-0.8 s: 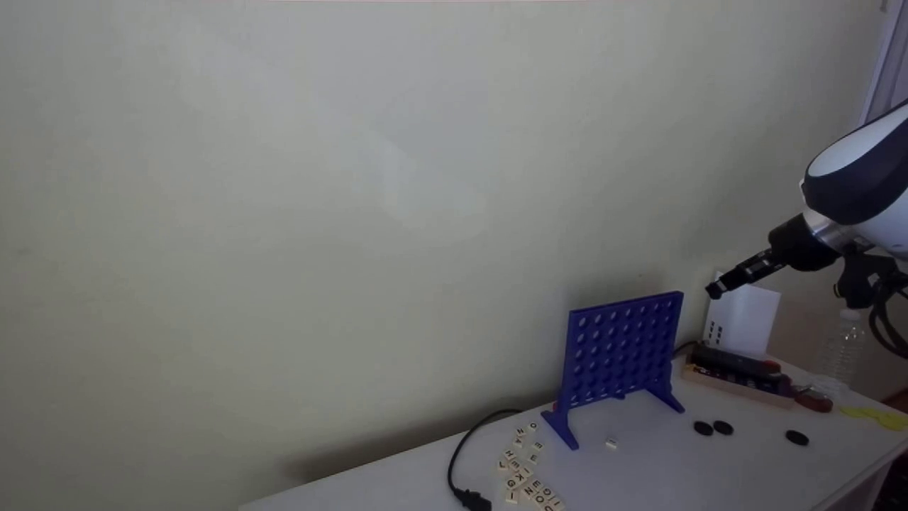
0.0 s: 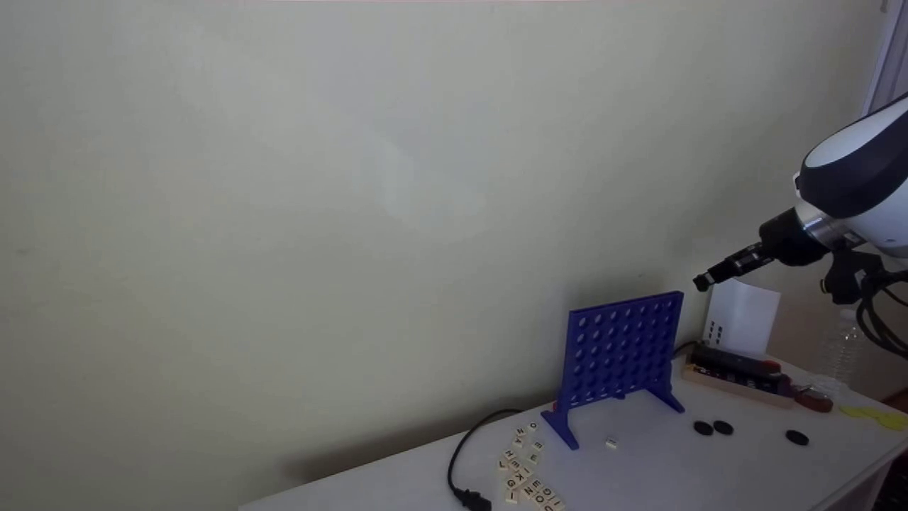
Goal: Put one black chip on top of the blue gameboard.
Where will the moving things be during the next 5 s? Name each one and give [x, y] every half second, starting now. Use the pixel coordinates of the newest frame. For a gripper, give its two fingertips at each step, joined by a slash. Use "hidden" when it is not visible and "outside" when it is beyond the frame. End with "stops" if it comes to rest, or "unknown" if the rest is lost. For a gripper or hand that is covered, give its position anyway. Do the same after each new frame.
black chip: [699, 284] [699, 284] [692, 284] [689, 286] [681, 282] [683, 285] [685, 285] [681, 281] [677, 282] [673, 284] [668, 285]
gripper: [707, 280]/[697, 285] [707, 281]/[697, 285] [699, 281]/[689, 285] [695, 284]/[685, 287] [686, 279]/[677, 283] [689, 284]/[680, 288] [691, 282]/[682, 286] [688, 279]/[678, 283] [680, 281]/[670, 285] stops

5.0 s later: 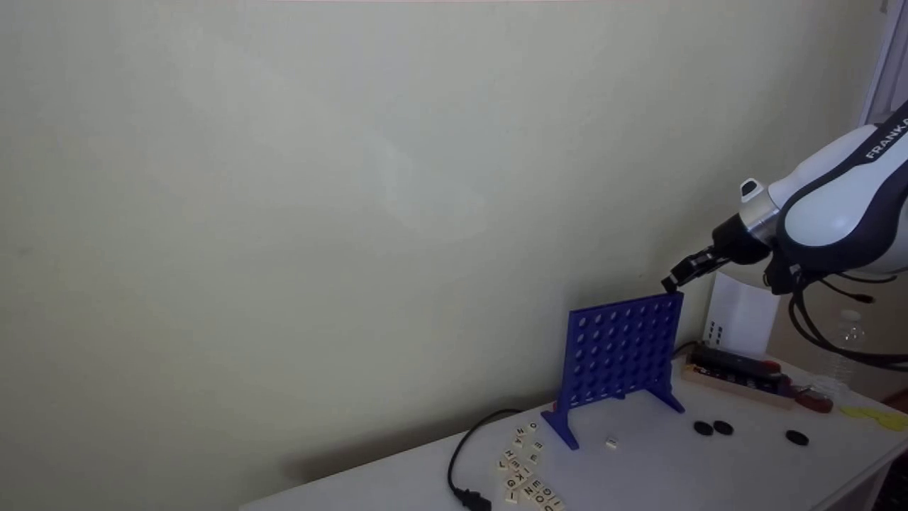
gripper: [675, 283]/[664, 286] [673, 286]/[663, 289] [673, 288]/[663, 292] [674, 287]/[663, 291] [673, 283]/[662, 287] [673, 285]/[663, 289] [679, 291]/[669, 295] [691, 289]/[671, 297] [699, 281]/[673, 290] [733, 294]/[703, 301] [757, 280]/[725, 285]

